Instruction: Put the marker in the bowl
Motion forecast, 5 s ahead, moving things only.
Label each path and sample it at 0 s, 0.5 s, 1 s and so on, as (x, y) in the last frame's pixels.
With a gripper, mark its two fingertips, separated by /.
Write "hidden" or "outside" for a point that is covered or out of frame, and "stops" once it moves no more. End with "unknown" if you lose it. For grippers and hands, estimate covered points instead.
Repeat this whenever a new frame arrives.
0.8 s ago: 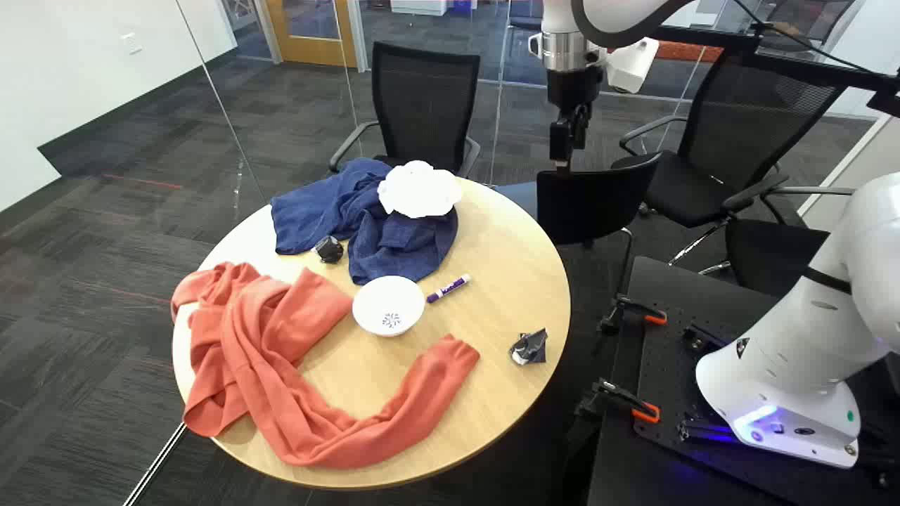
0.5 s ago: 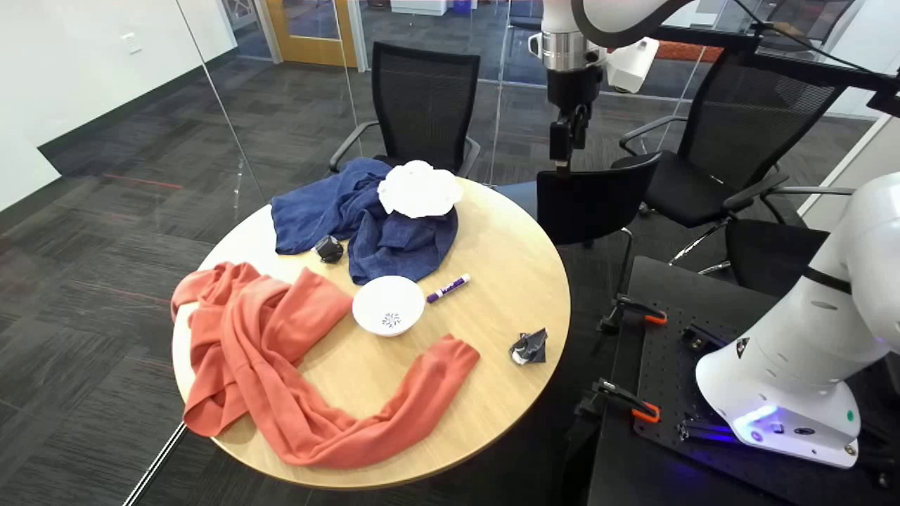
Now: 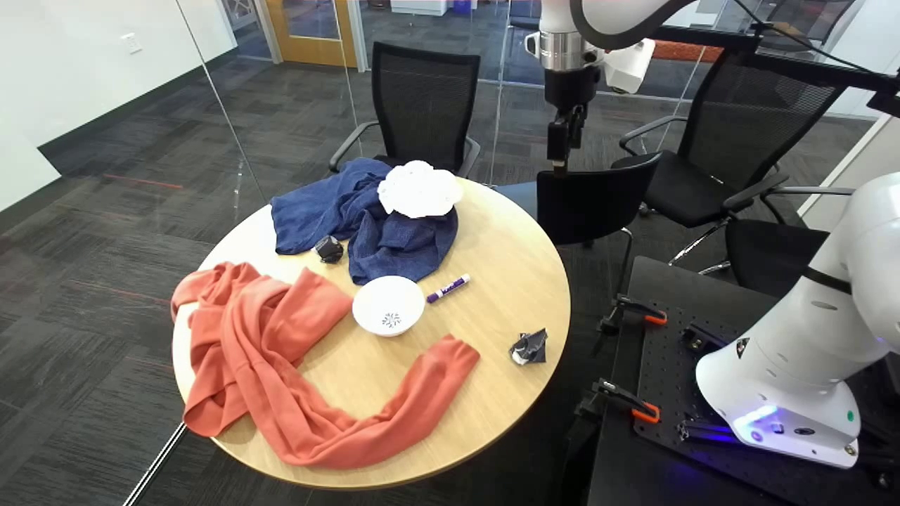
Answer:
gripper: (572, 148)/(559, 174) (526, 155)/(527, 187) (479, 187)/(495, 218) (472, 200)/(492, 230) (464, 206)/(486, 235) (450, 237)/(474, 263) (443, 254)/(467, 278) (442, 259)/(465, 282) (440, 266)/(462, 289) (439, 269)/(459, 292) (442, 275)/(459, 296)

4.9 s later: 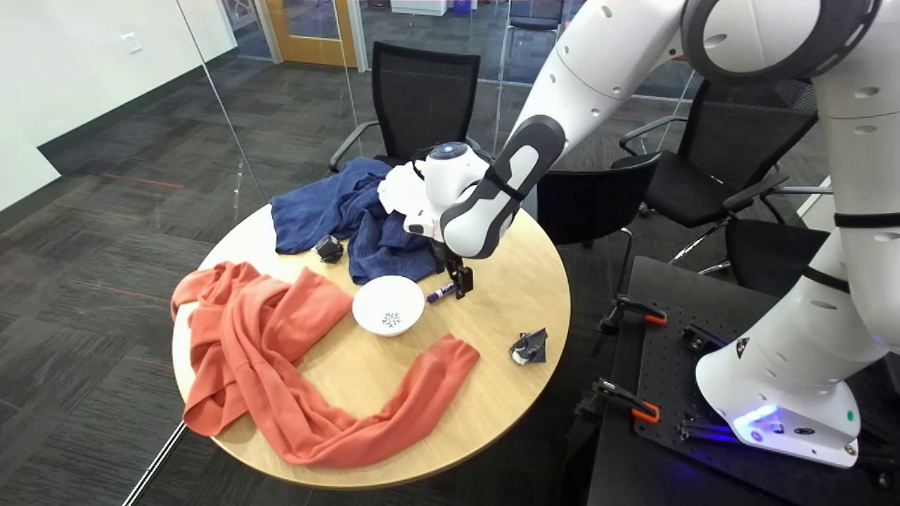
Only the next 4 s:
purple and white marker: (449, 288) (445, 287) (442, 286) (428, 282) (413, 278) (399, 275) (395, 288) (387, 299) (380, 309)
gripper: (441, 272)/(460, 295) (446, 284)/(455, 294) (446, 285)/(450, 290) (426, 255)/(430, 261) (411, 244)/(415, 251) (398, 272)/(403, 279) (394, 286)/(399, 291) (384, 285)/(394, 296) (375, 275)/(399, 300)

